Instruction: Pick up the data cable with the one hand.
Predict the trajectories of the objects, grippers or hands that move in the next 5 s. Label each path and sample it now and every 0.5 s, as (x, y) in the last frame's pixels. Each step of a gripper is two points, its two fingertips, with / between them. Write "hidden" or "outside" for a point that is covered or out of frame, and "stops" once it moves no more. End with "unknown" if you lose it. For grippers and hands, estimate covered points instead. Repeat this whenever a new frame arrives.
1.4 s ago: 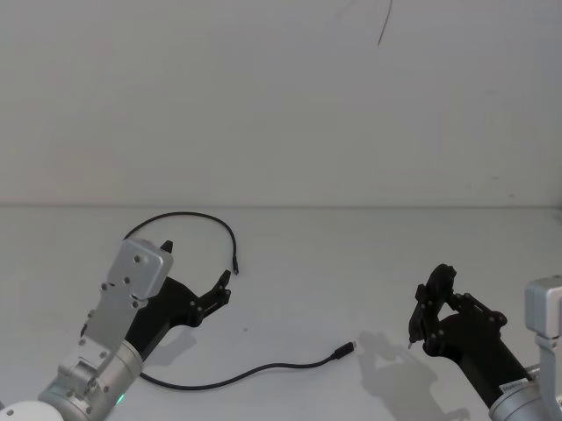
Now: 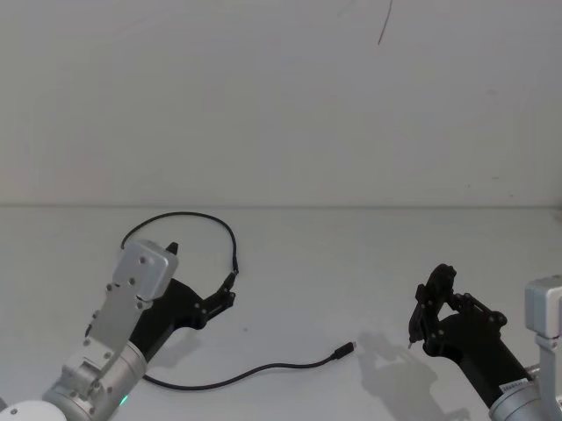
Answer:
black screwdriver: (430, 303) (430, 303) (430, 303) (430, 303) (430, 303) (430, 303) (430, 303) (430, 303) (430, 303) (431, 302) (432, 286)
left gripper: (175, 244)/(234, 274) (188, 258)/(237, 295) (202, 272)/(241, 317) (215, 286)/(245, 339) (231, 298)/(258, 350) (245, 310)/(270, 362) (251, 318)/(275, 370) (258, 327)/(278, 372) (264, 338)/(275, 363) (266, 346)/(270, 355) (265, 340)/(267, 347)
right gripper: (421, 287)/(438, 286) (421, 287)/(438, 286) (421, 287)/(438, 286) (421, 287)/(438, 286) (421, 287)/(438, 286) (421, 287)/(438, 286) (421, 287)/(438, 286) (421, 287)/(438, 286) (421, 287)/(438, 286) (422, 285)/(439, 285) (422, 270)/(440, 269)

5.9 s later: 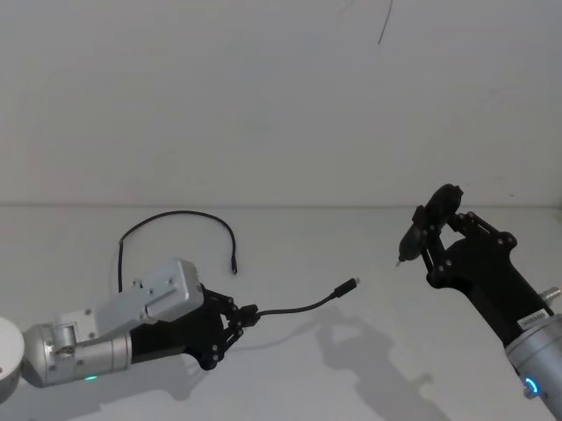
black screwdriver: (430, 223) (415, 220) (401, 222) (395, 224) (392, 222) (390, 221) (391, 220) (394, 220) stops
right gripper: (420, 208)/(440, 207) (405, 205)/(426, 204) (393, 206)/(413, 205) (386, 208)/(407, 207) (384, 206)/(404, 205) (382, 205)/(402, 204) (383, 204)/(403, 203) (386, 205)/(406, 204) stops

